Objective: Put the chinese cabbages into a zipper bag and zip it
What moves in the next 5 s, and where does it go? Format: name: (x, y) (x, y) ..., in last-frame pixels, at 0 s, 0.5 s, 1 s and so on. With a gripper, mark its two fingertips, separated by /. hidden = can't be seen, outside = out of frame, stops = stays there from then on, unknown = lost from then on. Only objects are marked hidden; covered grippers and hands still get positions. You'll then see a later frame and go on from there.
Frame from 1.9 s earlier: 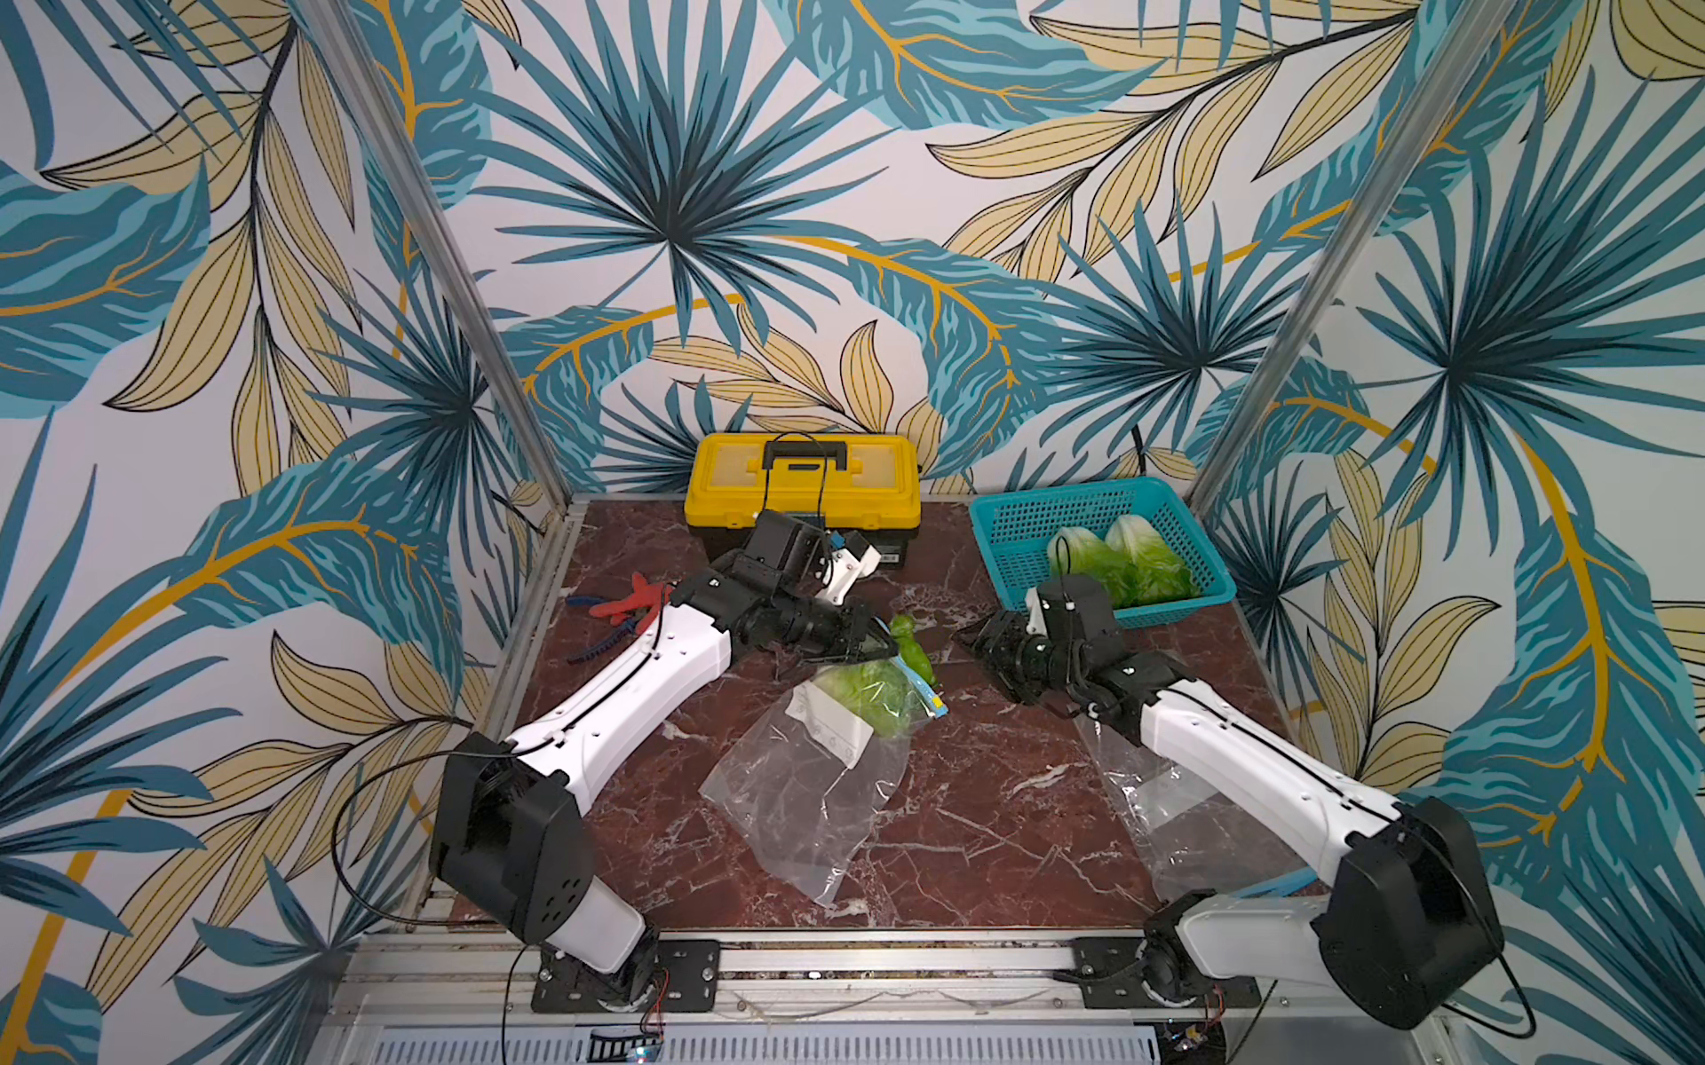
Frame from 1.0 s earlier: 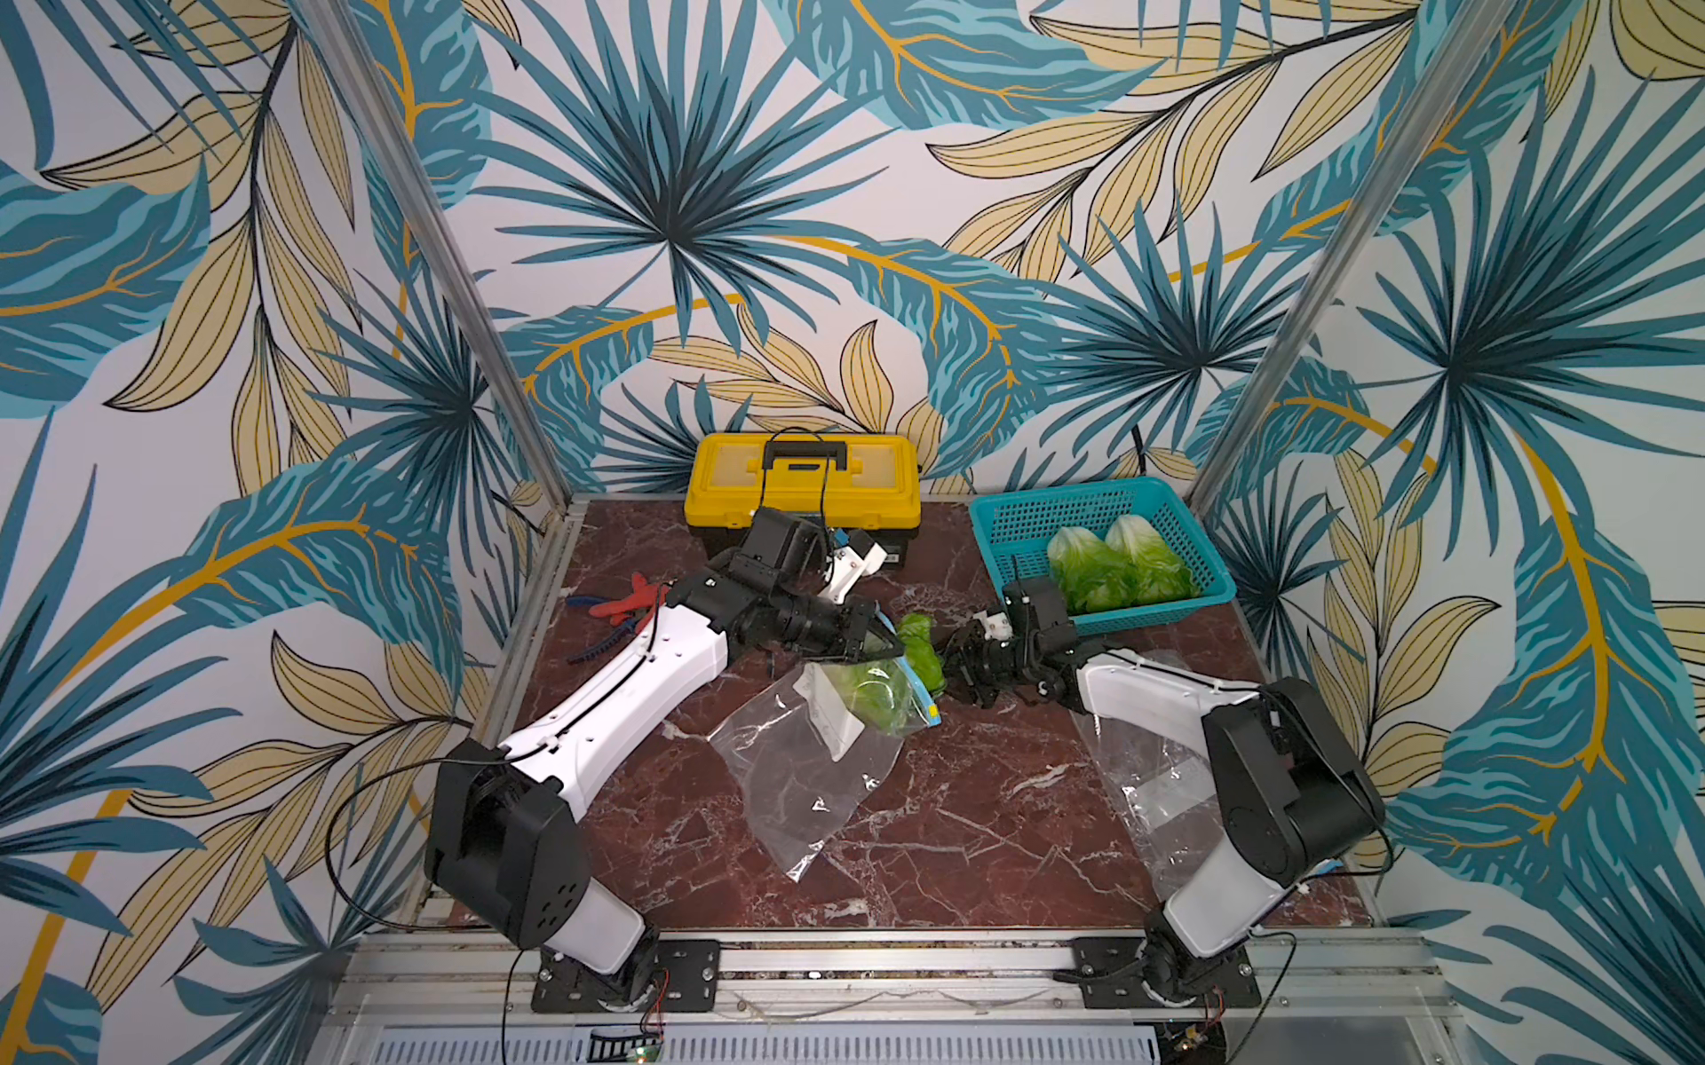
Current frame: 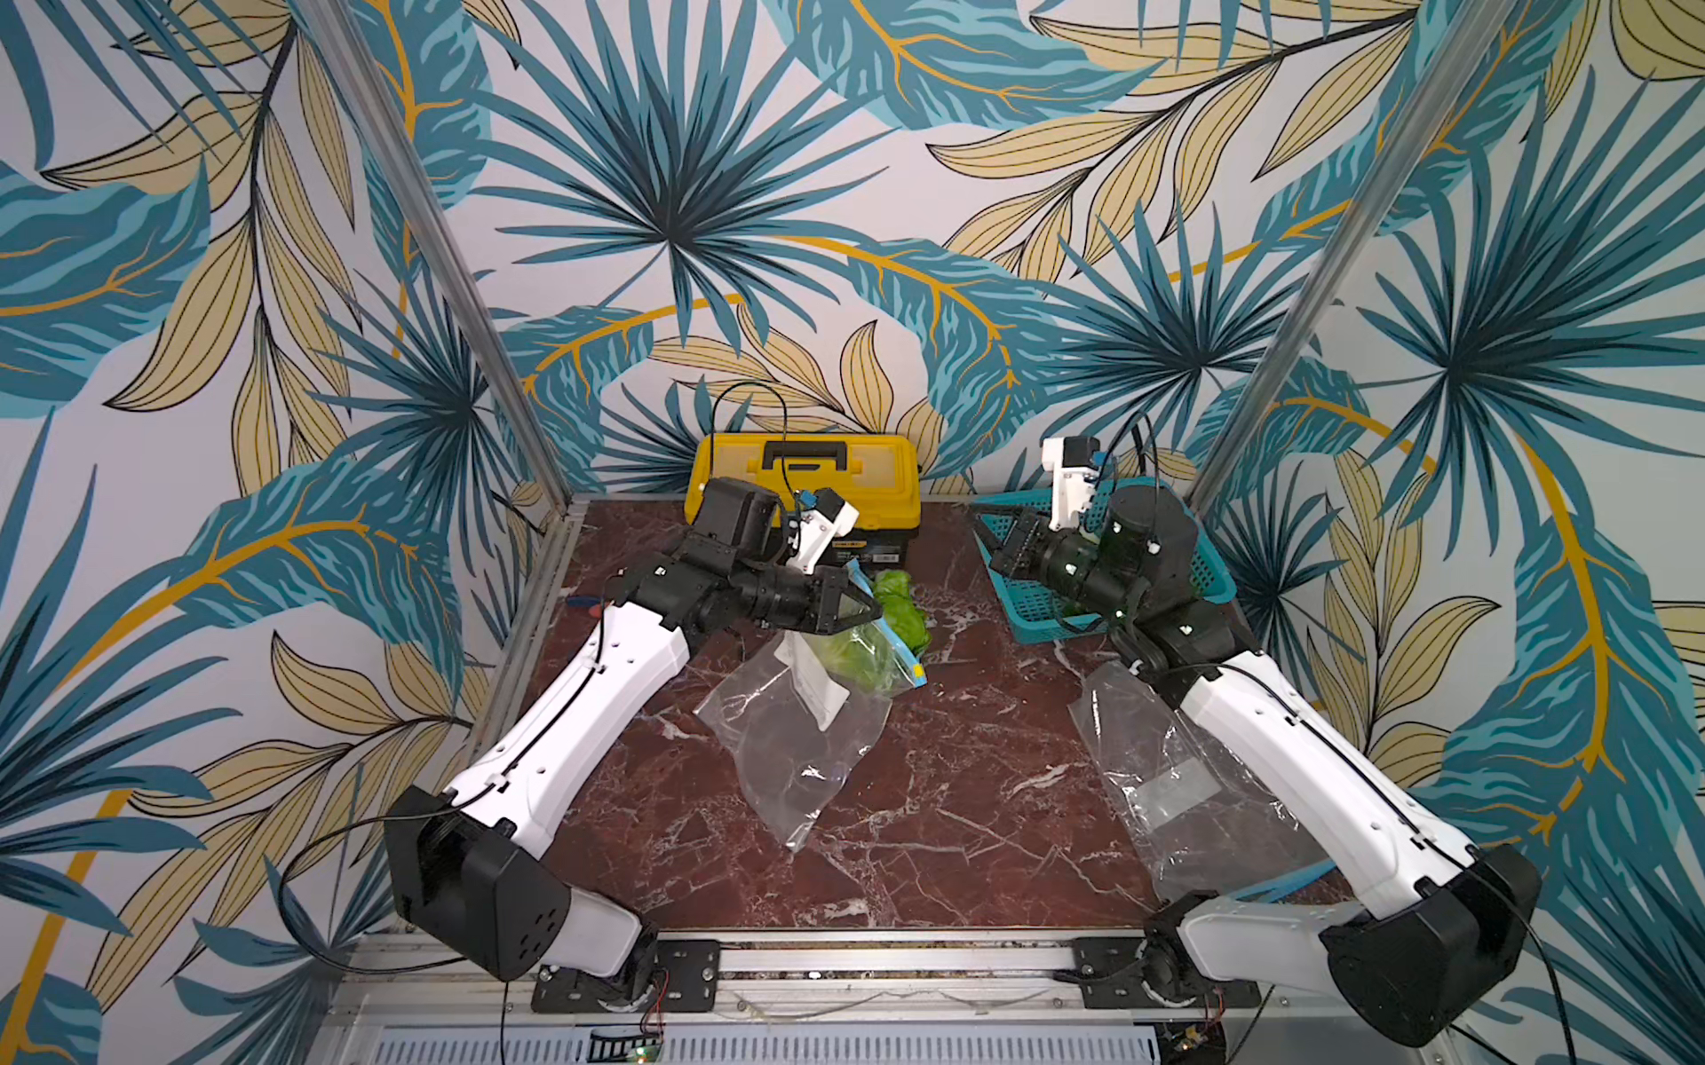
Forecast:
clear zipper bag with blue zip: (810, 711) (814, 714) (821, 724) (833, 711) (831, 711) (829, 723) (841, 707) (827, 706) (855, 675) (883, 644) (898, 632)
chinese cabbage: (852, 650) (857, 652) (868, 660) (877, 658) (877, 658) (869, 670) (883, 659) (866, 665) (879, 643) (892, 620) (898, 616)
robot's left gripper: (880, 612)/(881, 612) (882, 611)/(883, 612) (889, 618)/(890, 618) (893, 622)/(893, 622) (893, 622)/(893, 622) (893, 623)/(893, 623) (896, 626)/(896, 626) (916, 639)/(916, 639) (892, 612)/(892, 612) (887, 579)/(887, 579) (857, 649)/(870, 646)
robot's right gripper: (968, 510)/(968, 510) (929, 620)/(938, 638) (943, 623)/(949, 644) (924, 638)/(931, 656) (948, 655)/(957, 672) (963, 664)/(973, 680) (954, 648)/(964, 663) (902, 673)/(910, 684) (919, 641)/(919, 641) (961, 529)/(961, 530) (928, 626)/(928, 626)

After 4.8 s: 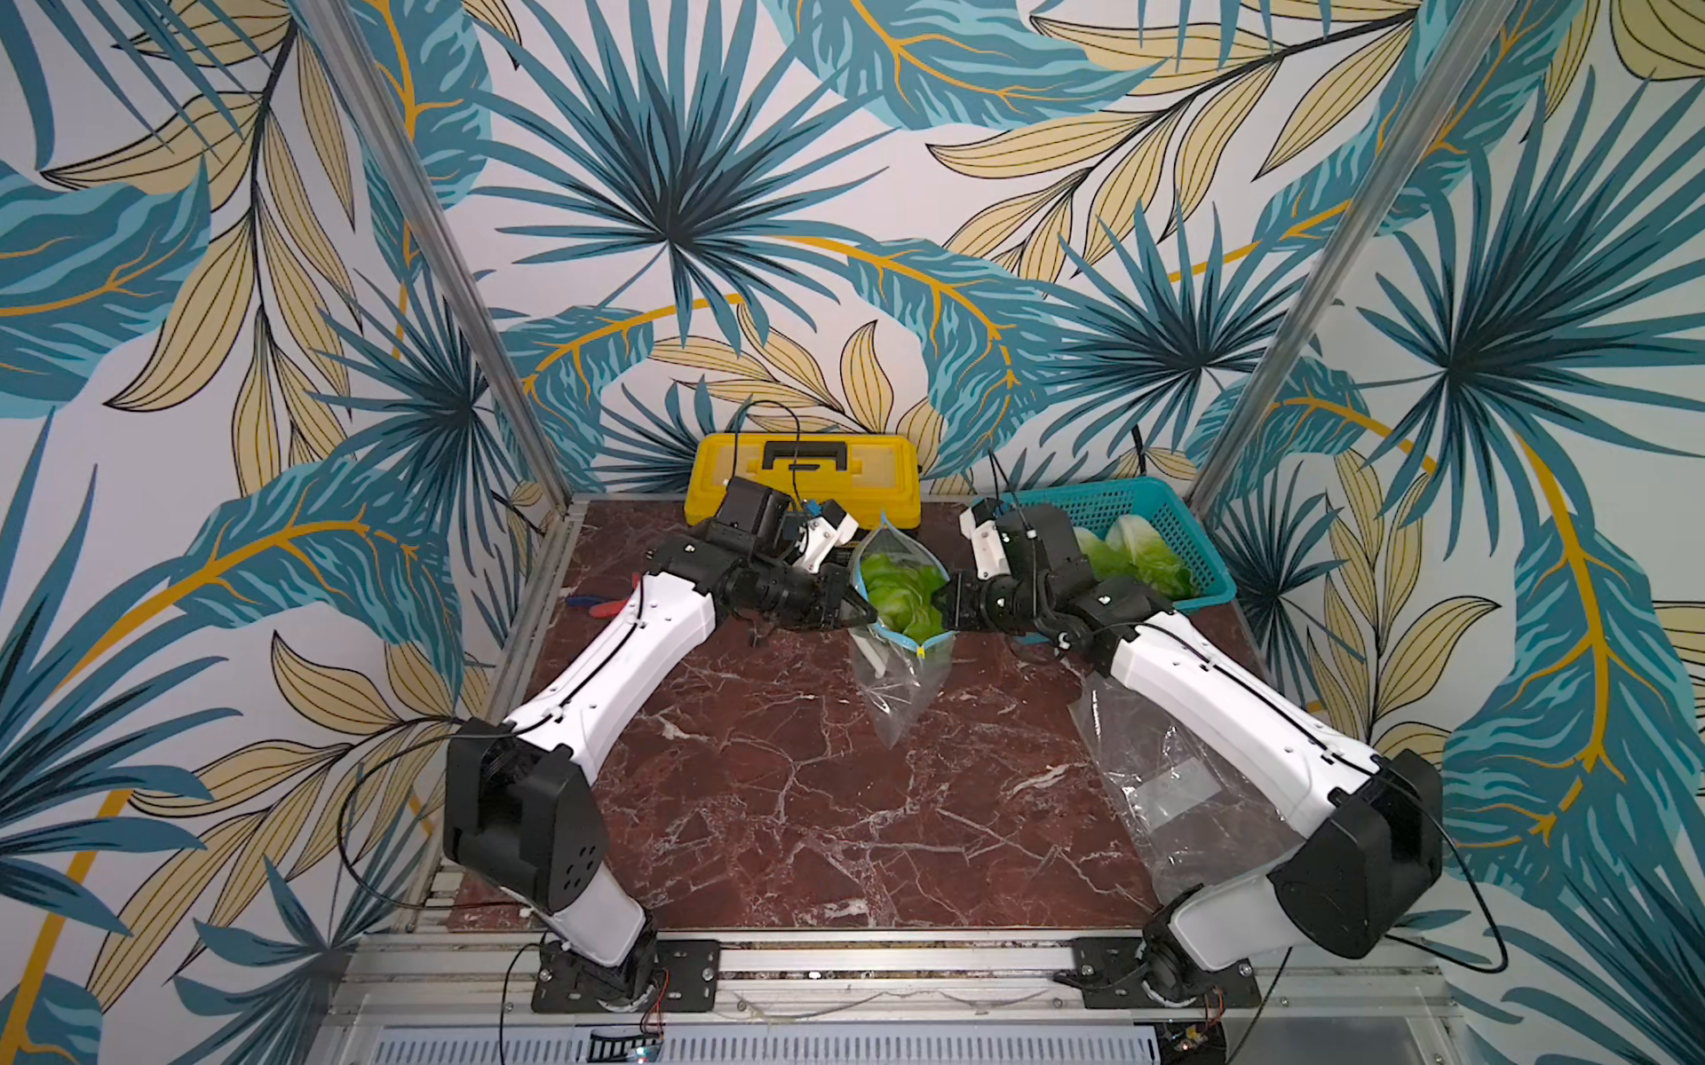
clear zipper bag with blue zip: (900, 626) (894, 642) (887, 658) (882, 661) (863, 667) (840, 666) (855, 640) (881, 635) (893, 647) stops
chinese cabbage: (900, 607) (894, 628) (887, 650) (880, 653) (859, 659) (834, 663) (847, 646) (873, 660) (885, 679) stops
chinese cabbage: (1090, 567) (1090, 567) (1090, 567) (1090, 567) (1090, 567) hidden hidden (1090, 567) (1090, 567) (1090, 567) (1077, 529)
robot's left gripper: (875, 616)/(875, 615) (824, 629)/(852, 622) (823, 597)/(858, 593) (824, 606)/(863, 612) (844, 610)/(844, 610) (854, 610)/(855, 610) (826, 572)/(826, 572) (872, 578)/(872, 578) (904, 581)/(905, 581) stops
robot's right gripper: (933, 597)/(934, 597) (924, 628)/(925, 628) (917, 636)/(917, 636) (908, 633)/(908, 633) (904, 623)/(931, 623) (893, 643)/(927, 645) (881, 583)/(881, 583) (919, 590)/(939, 596) (1066, 526)/(1134, 541) (1060, 575)/(1112, 573) (1077, 547)/(1086, 547)

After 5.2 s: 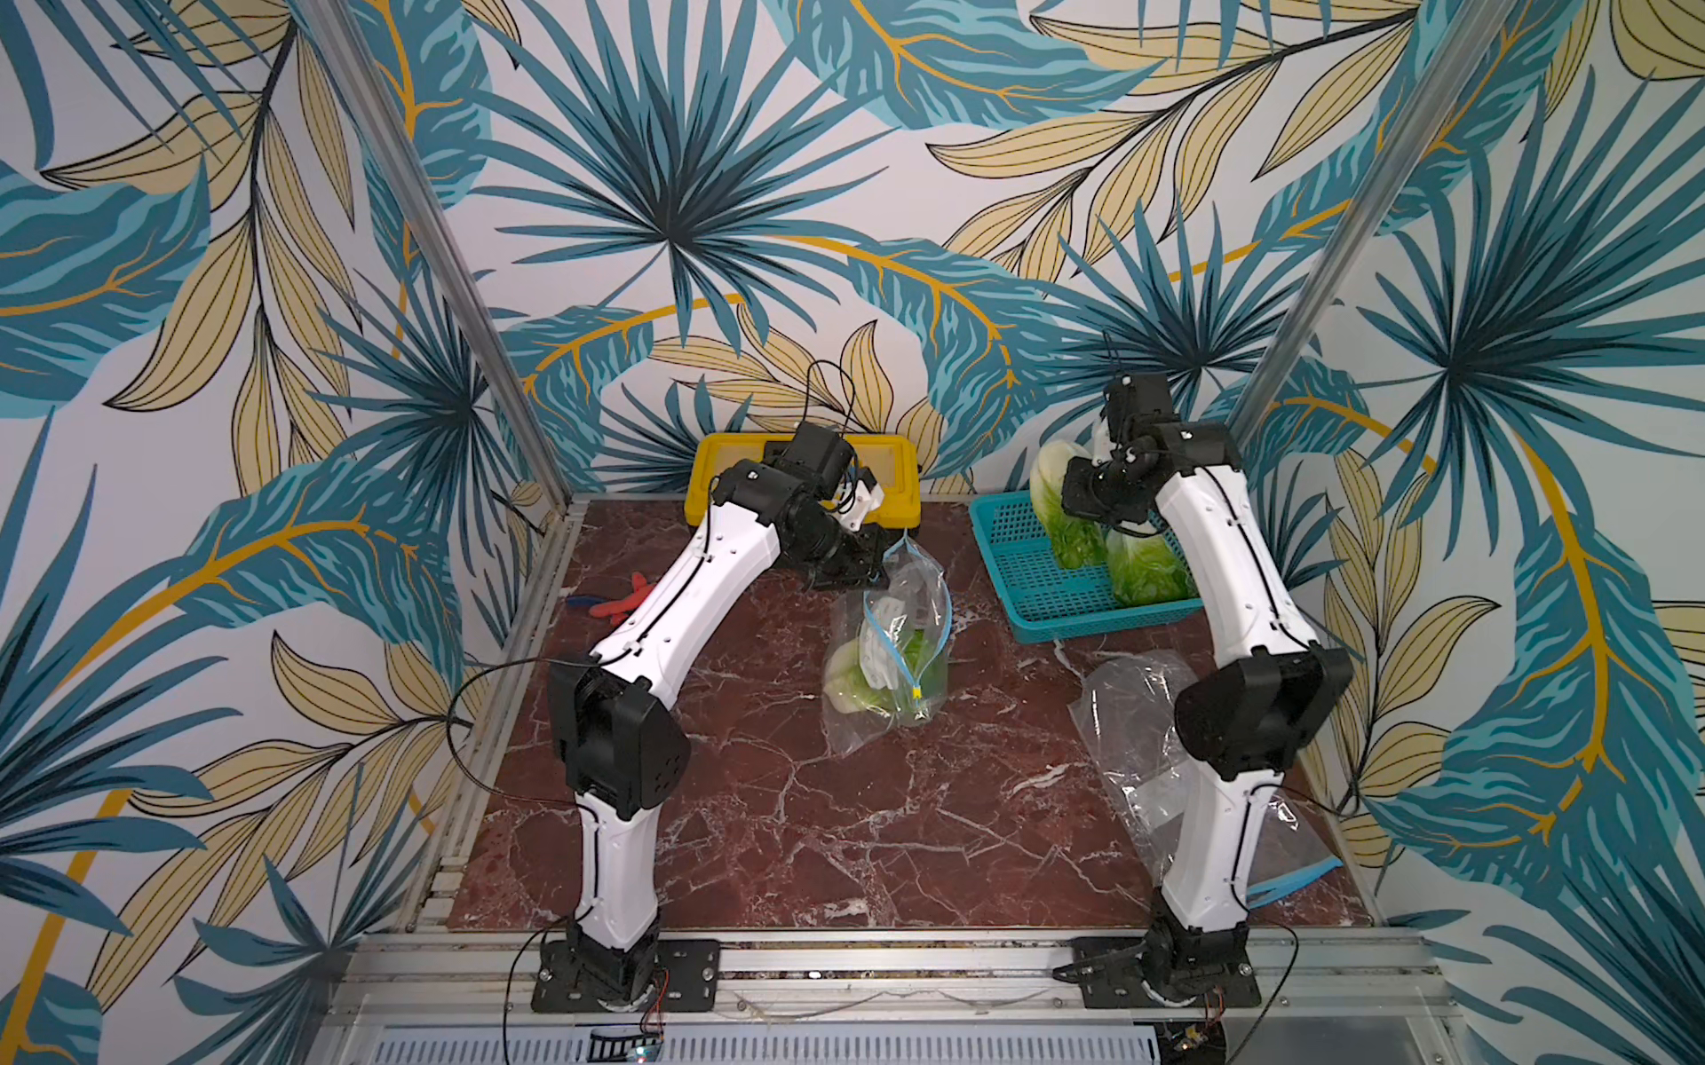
clear zipper bag with blue zip: (887, 647) (882, 658) (890, 666) (903, 644) (916, 623) (928, 609) (936, 608) (938, 610) (938, 610) (943, 614) (951, 620)
chinese cabbage: (882, 674) (879, 676) (871, 668) (882, 643) (894, 617) (901, 602) (904, 602) (906, 602) (906, 602) (909, 604) (923, 605)
chinese cabbage: (1068, 503) (962, 620) (940, 714) (946, 688) (951, 662) (955, 643) (956, 637) (956, 640) (957, 642) (965, 638) (974, 624)
robot's left gripper: (887, 585)/(888, 585) (906, 581)/(907, 581) (948, 608)/(949, 609) (961, 660)/(961, 661) (965, 643)/(966, 643) (903, 634)/(930, 638) (877, 646)/(907, 656) (900, 655)/(918, 638) (910, 640)/(915, 633) (901, 655)/(903, 652) (922, 670)/(924, 667)
robot's right gripper: (1071, 507)/(1080, 509) (977, 618)/(982, 624) (954, 706)/(961, 712) (949, 683)/(954, 691) (954, 637)/(956, 645) (970, 637)/(971, 645) (976, 637)/(977, 645) (977, 639)/(978, 648) (978, 643)/(979, 651) (984, 641)/(985, 649) (991, 627)/(991, 635)

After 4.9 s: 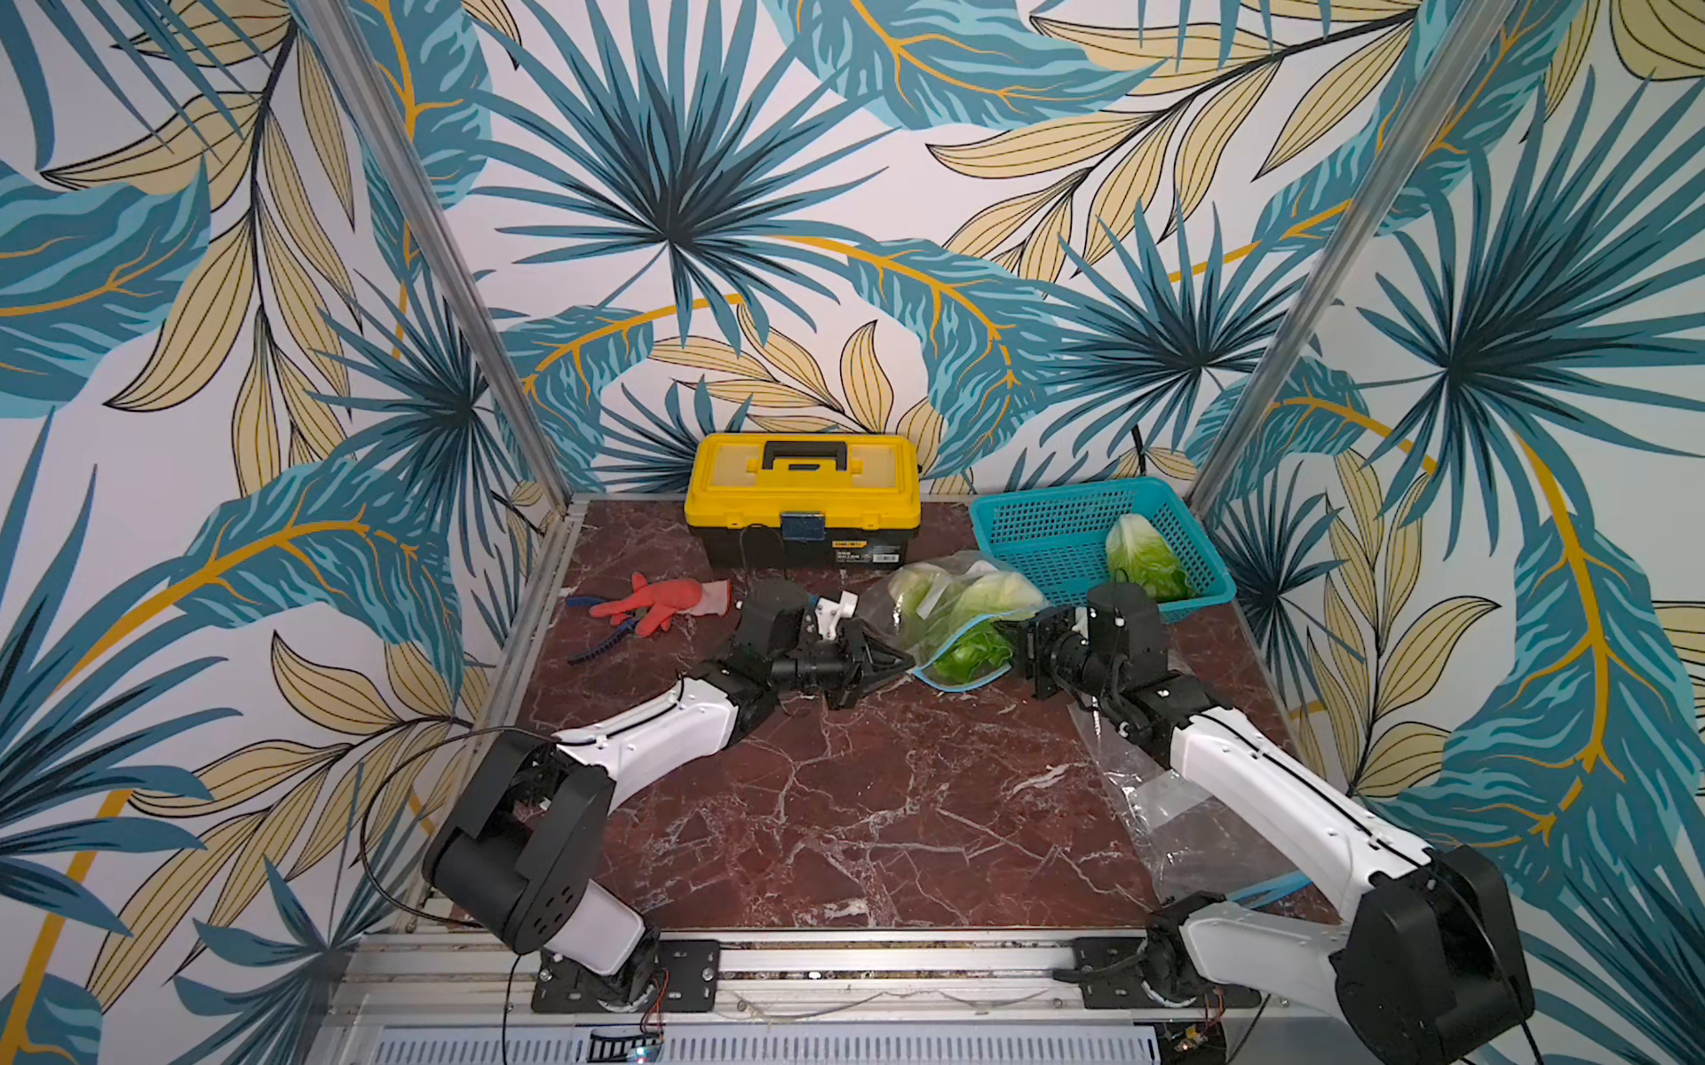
clear zipper bag with blue zip: (954, 620) (940, 618) (919, 625) (895, 636) (901, 632) (916, 638) (904, 670) stops
chinese cabbage: (924, 602) (919, 617) (905, 627) (887, 633) (891, 636) (897, 658) (888, 710) stops
chinese cabbage: (978, 623) (959, 627) (934, 637) (909, 649) (914, 641) (927, 635) (926, 668) stops
robot's left gripper: (911, 666)/(913, 663) (921, 640)/(922, 637) (885, 578)/(887, 574) (886, 579)/(887, 576) (888, 575)/(889, 571) (863, 553)/(864, 549) (799, 568)/(811, 540) (793, 569)/(818, 579) (852, 569)/(861, 597) (868, 572)/(867, 594) (866, 579)/(865, 593)
robot's right gripper: (996, 625)/(996, 633) (988, 610)/(995, 652) (1011, 587)/(1056, 597) (927, 744)/(976, 719) (914, 730)/(932, 722) (974, 644)/(975, 643) (964, 659)/(964, 659) (971, 672)/(971, 672) stops

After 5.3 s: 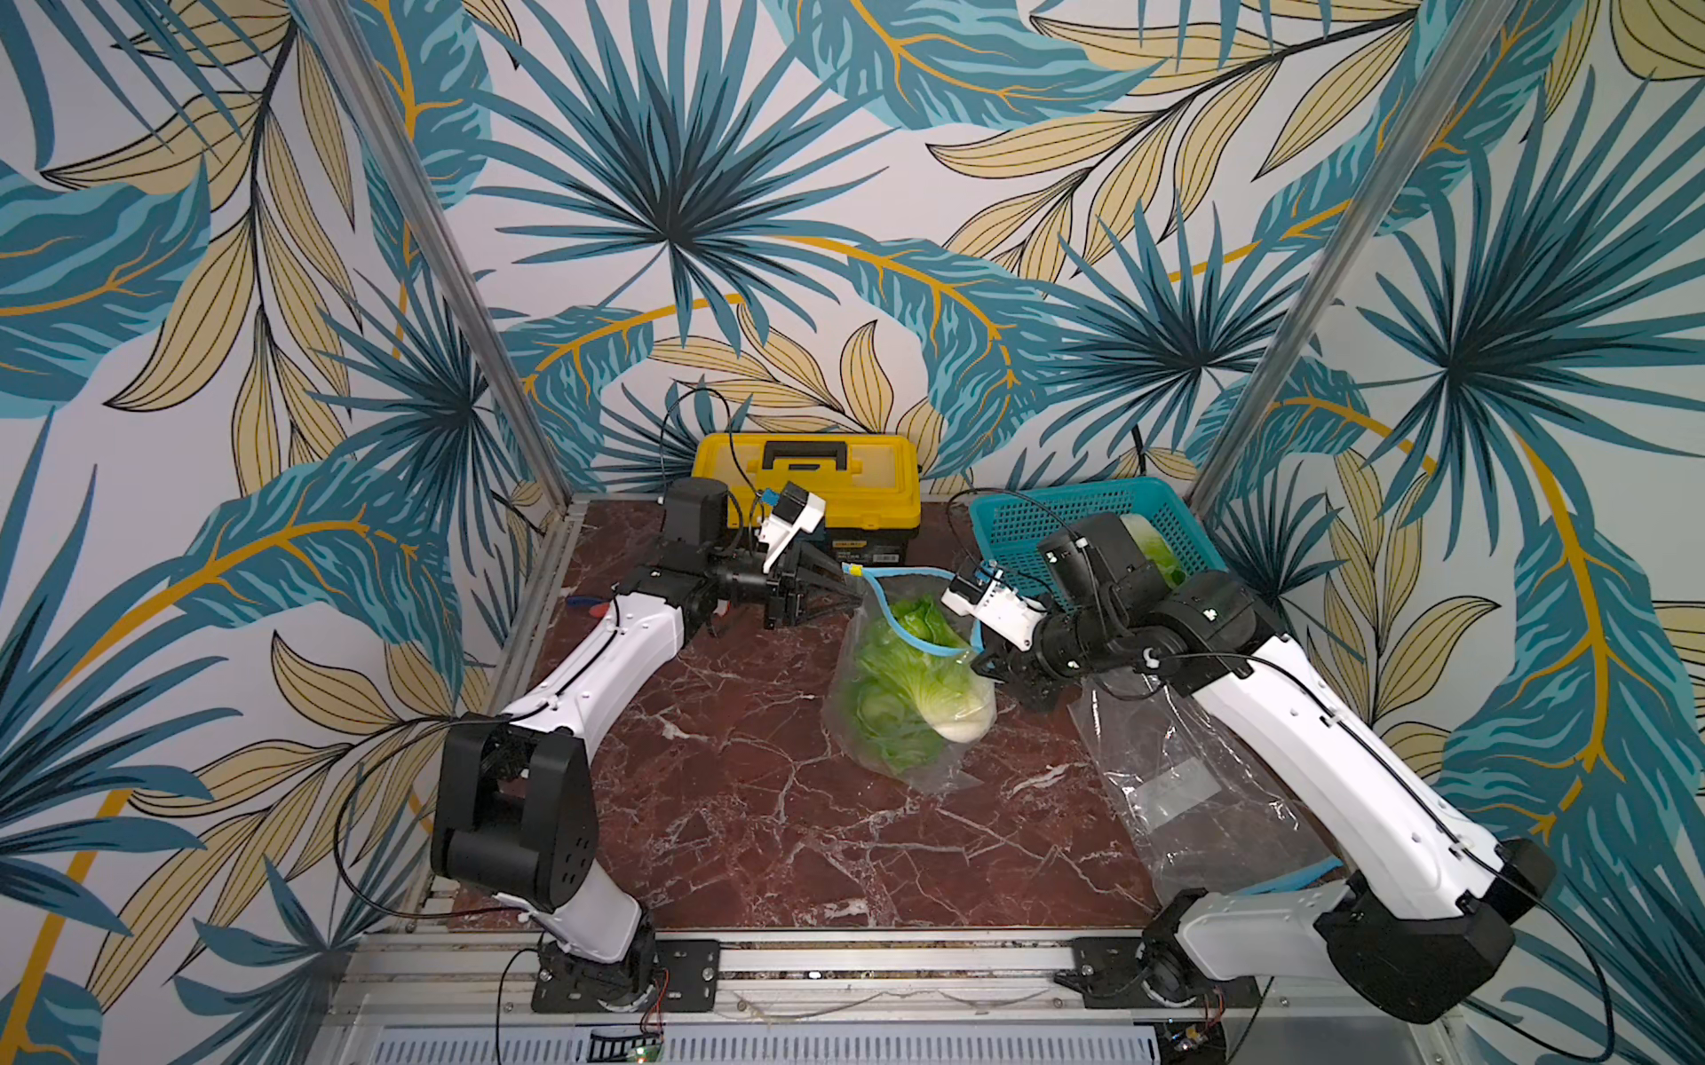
clear zipper bag with blue zip: (911, 676) (892, 669) (872, 662) (852, 655) (887, 676) (852, 694) (874, 714) (866, 719) (863, 704) (861, 684) (859, 673)
chinese cabbage: (890, 716) (869, 707) (847, 698) (826, 690) (877, 714) (825, 734) (858, 759) (850, 764) (844, 747) (840, 727) (845, 719)
chinese cabbage: (932, 676) (919, 664) (906, 651) (892, 639) (916, 652) (892, 654) (903, 674) (898, 674) (895, 675) stops
robot's left gripper: (861, 583)/(860, 598) (864, 587)/(864, 588) (858, 571)/(858, 571) (870, 577)/(870, 577) (875, 599)/(875, 599) (874, 614)/(874, 614) (873, 628)/(873, 628) (871, 628)/(871, 628) (866, 624)/(866, 624) (846, 608)/(846, 609) (818, 589)/(818, 589)
robot's right gripper: (976, 668)/(976, 668) (975, 669)/(976, 669) (959, 607)/(979, 579) (884, 597)/(901, 570) (864, 605)/(875, 580) (863, 597)/(872, 576) (856, 619)/(859, 607) (861, 620)/(863, 613) (869, 618)/(869, 615) (879, 616)/(879, 613) (915, 622)/(916, 619)

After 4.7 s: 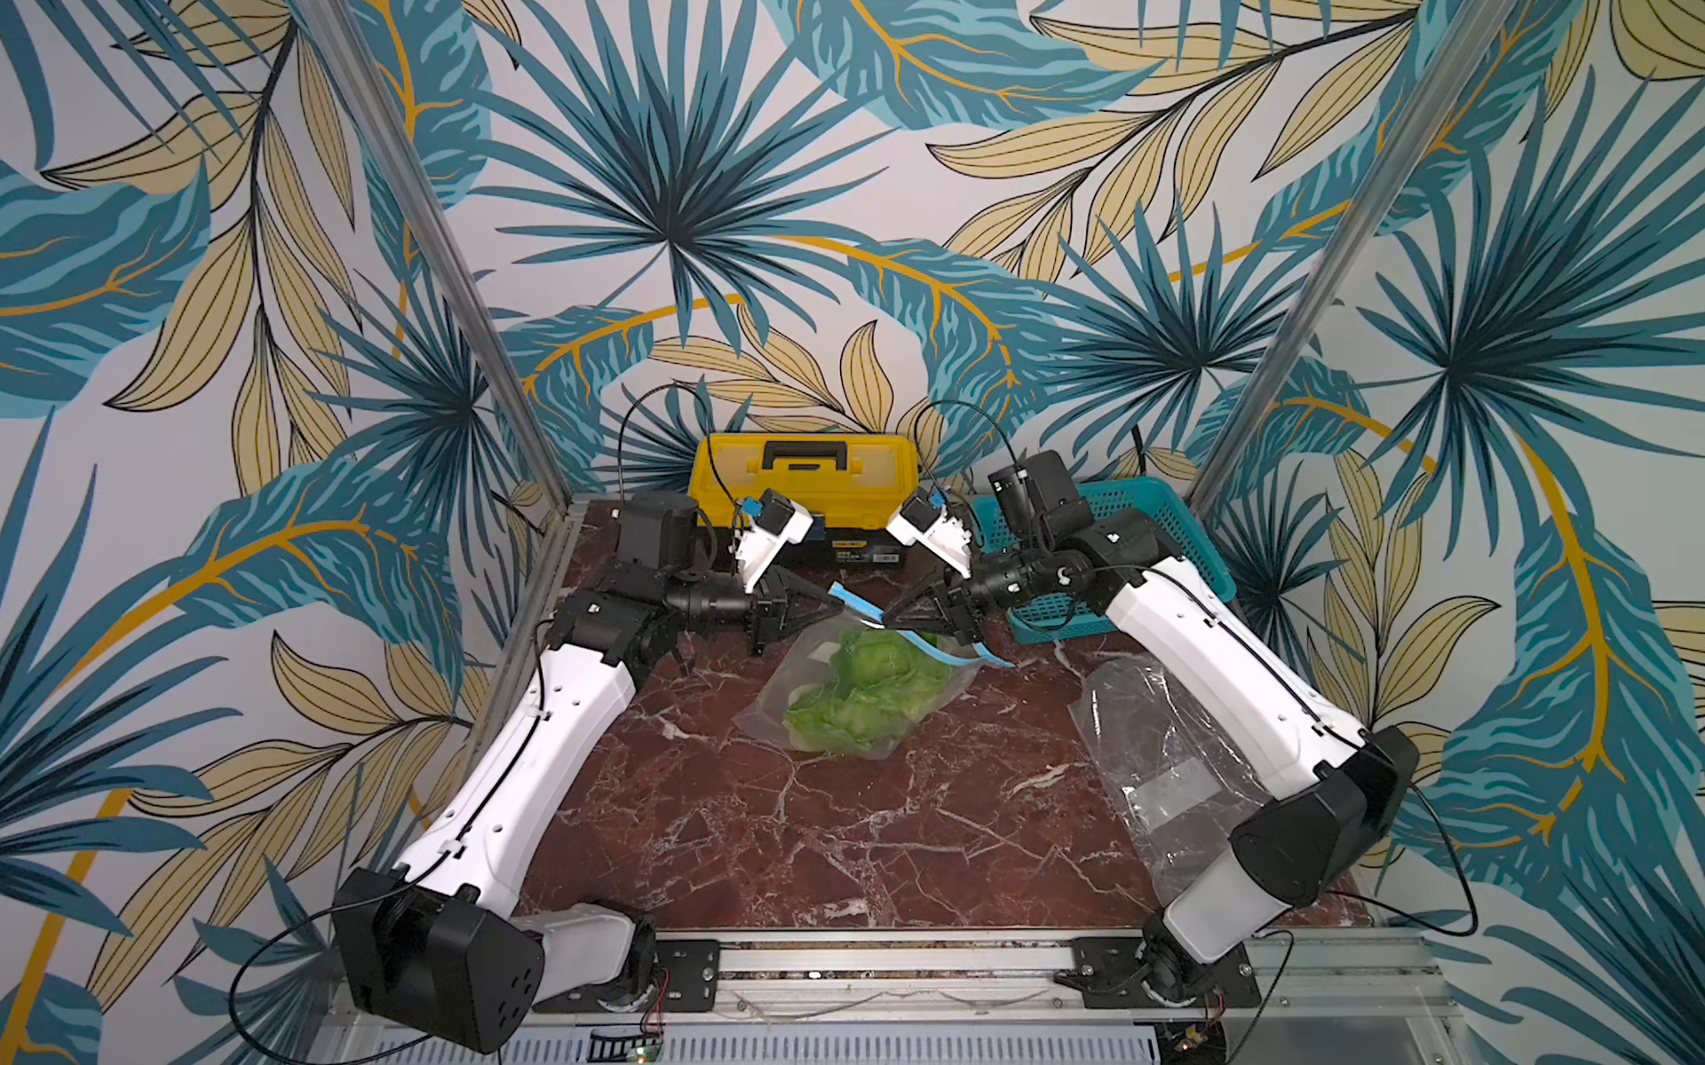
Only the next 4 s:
clear zipper bag with blue zip: (861, 676) (858, 671) (842, 666) (842, 666) (823, 669) (758, 684) (750, 698) stops
chinese cabbage: (842, 719) (847, 719) (831, 711) (829, 711) (806, 713) (732, 723) (713, 730) (698, 735) (698, 735)
chinese cabbage: (890, 668) (885, 663) (866, 655) (864, 653) (844, 662) (785, 689) stops
robot's left gripper: (839, 602)/(839, 603) (808, 585)/(809, 585) (782, 578)/(783, 578) (777, 582)/(777, 582) (766, 583)/(766, 583) (692, 596)/(693, 596) (686, 613)/(701, 610) (641, 604)/(701, 593) (637, 580)/(696, 559)
robot's right gripper: (886, 621)/(887, 618) (931, 621)/(932, 618) (960, 624)/(962, 621) (969, 628)/(972, 625) (957, 646)/(959, 643) (893, 696)/(895, 694) (829, 636)/(832, 636) (876, 588)/(907, 588) (1105, 694)/(1166, 710)

